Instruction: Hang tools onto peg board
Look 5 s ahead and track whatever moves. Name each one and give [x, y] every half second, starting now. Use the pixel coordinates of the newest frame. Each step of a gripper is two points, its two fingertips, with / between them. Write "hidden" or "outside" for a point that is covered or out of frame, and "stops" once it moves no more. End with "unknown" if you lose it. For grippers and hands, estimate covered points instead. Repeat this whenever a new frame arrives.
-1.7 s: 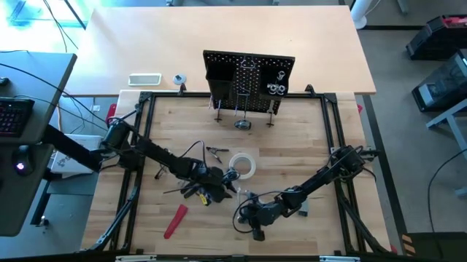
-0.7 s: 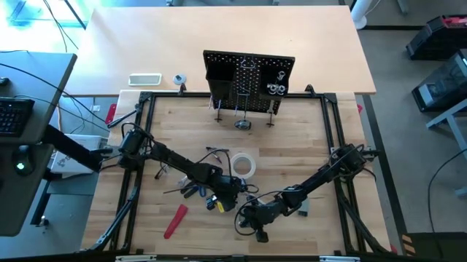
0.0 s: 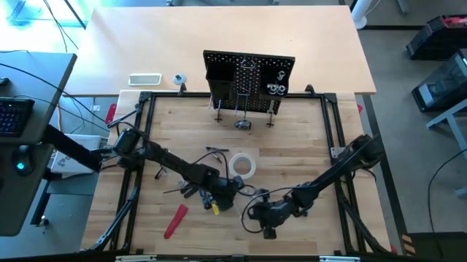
small silver wrench: [236, 207] [235, 211] [228, 218] [221, 223] [221, 221] [219, 221] [216, 222] [215, 222] [222, 217] [236, 188] [246, 149]
robot's left gripper: [233, 199]/[233, 199] [233, 198]/[233, 198] [224, 211]/[224, 211] [220, 215]/[220, 215] [220, 216]/[220, 216] [217, 218]/[217, 218] [214, 218]/[214, 218] [210, 218]/[210, 218] [216, 215]/[216, 215] [230, 192]/[230, 192] [236, 140]/[236, 140]
robot's right gripper: [250, 219]/[250, 219] [256, 216]/[255, 215] [246, 218]/[246, 209] [238, 217]/[237, 207] [225, 223]/[223, 213] [223, 227]/[221, 217] [218, 228]/[216, 220] [218, 229]/[216, 225] [223, 224]/[222, 215] [245, 213]/[248, 205] [259, 189]/[264, 182]

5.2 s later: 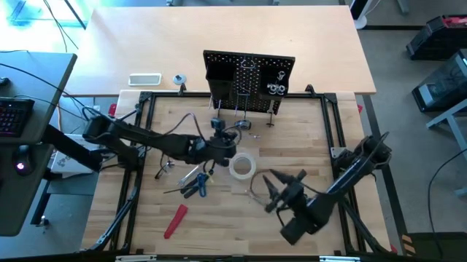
small silver wrench: [249, 134] [250, 133] [248, 130] [231, 118] [222, 101] [215, 97] [219, 100] [223, 105] stops
robot's left gripper: [236, 134]/[236, 134] [240, 134]/[240, 134] [238, 128]/[238, 128] [225, 110]/[225, 110] [208, 102]/[208, 102] [204, 98]/[204, 98] [208, 102]/[208, 102] [218, 108]/[218, 108] [219, 109]/[219, 109] [218, 106]/[218, 106] [217, 104]/[218, 104]
robot's right gripper: [264, 175]/[270, 169] [265, 159]/[269, 157] [263, 152]/[269, 150] [243, 153]/[249, 149] [221, 143]/[225, 138] [218, 118]/[221, 113] [221, 107]/[225, 103] stops

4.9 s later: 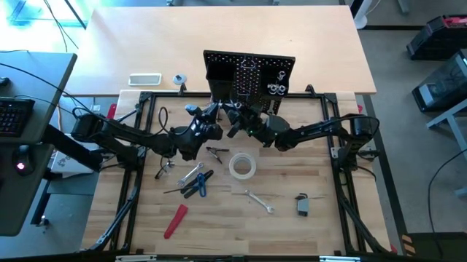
small silver wrench: [226, 103] [226, 105] [236, 113] [246, 121] [255, 117] [264, 110] [268, 106] [257, 117] [242, 140] [234, 156] [235, 160]
robot's left gripper: [217, 104]/[217, 104] [216, 105]/[219, 111] [212, 115]/[217, 124] [212, 131]/[214, 141] [220, 138]/[221, 149] [219, 139]/[220, 150] [219, 139]/[220, 150] [219, 139]/[220, 150] [227, 143]/[228, 154] [237, 150]/[237, 161] [238, 161]/[238, 162]
robot's right gripper: [223, 105]/[224, 105] [224, 105]/[224, 105] [222, 115]/[222, 115] [240, 123]/[240, 123] [261, 123]/[261, 123] [260, 116]/[260, 116] [260, 109]/[260, 109] [257, 113]/[257, 113] [242, 139]/[242, 139] [234, 154]/[234, 154] [236, 160]/[236, 160]

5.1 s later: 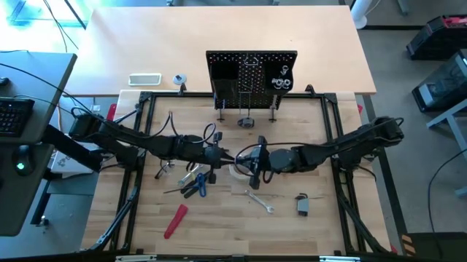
small silver wrench: [236, 161] [236, 162] [236, 161] [244, 157] [258, 150] [263, 138] [263, 136] [261, 129] [261, 126] [262, 125] [264, 120]
robot's left gripper: [238, 162]/[238, 162] [239, 163]/[238, 165] [240, 163]/[239, 166] [242, 162]/[242, 162] [261, 145]/[261, 145] [264, 140]/[264, 140] [263, 138]/[263, 138] [262, 130]/[262, 130] [262, 128]/[262, 128] [262, 127]/[262, 127] [263, 121]/[263, 121]
robot's right gripper: [236, 160]/[236, 160] [235, 161]/[235, 160] [234, 162]/[234, 161] [247, 162]/[250, 155] [271, 159]/[277, 153] [276, 150]/[282, 144] [261, 172]/[261, 163] [272, 148]/[271, 139] [276, 134]/[274, 126] [279, 130]/[278, 122] [275, 133]/[275, 126]

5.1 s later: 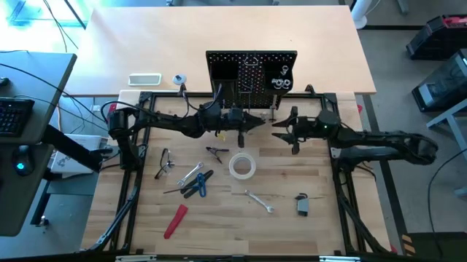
small silver wrench: [264, 119] [266, 122] [266, 122] [265, 116] [268, 106] [270, 104] [269, 103] [268, 103] [267, 103] [266, 105] [266, 108]
robot's left gripper: [265, 121]/[265, 121] [267, 125]/[267, 125] [267, 125]/[267, 125] [265, 121]/[265, 125] [264, 120]/[264, 129] [265, 128]/[264, 138] stops
robot's right gripper: [272, 133]/[272, 126] [262, 132]/[262, 124] [259, 130]/[259, 129] [261, 124]/[261, 124] [265, 118]/[265, 117] [267, 115]/[267, 115] [267, 115]/[267, 115] [264, 112]/[264, 112] [263, 115]/[263, 115] stops

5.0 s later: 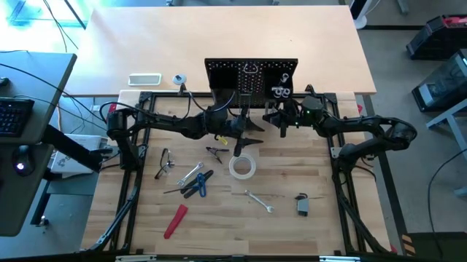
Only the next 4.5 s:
robot's left gripper: [264, 131]/[263, 141] [264, 131]/[263, 141] [264, 131]/[263, 140] [264, 130]/[263, 140] [264, 129]/[263, 139] [264, 130]/[263, 140] [264, 130]/[263, 140] [261, 132]/[260, 142] [248, 137]/[246, 146] [228, 157]/[225, 165]
robot's right gripper: [263, 119]/[263, 119] [263, 117]/[263, 116] [263, 117]/[263, 116] [265, 114]/[265, 113] [265, 111]/[265, 111] [265, 109]/[265, 109] [265, 110]/[265, 109] [264, 114]/[266, 111] [270, 116]/[272, 111] [274, 143]/[275, 136]

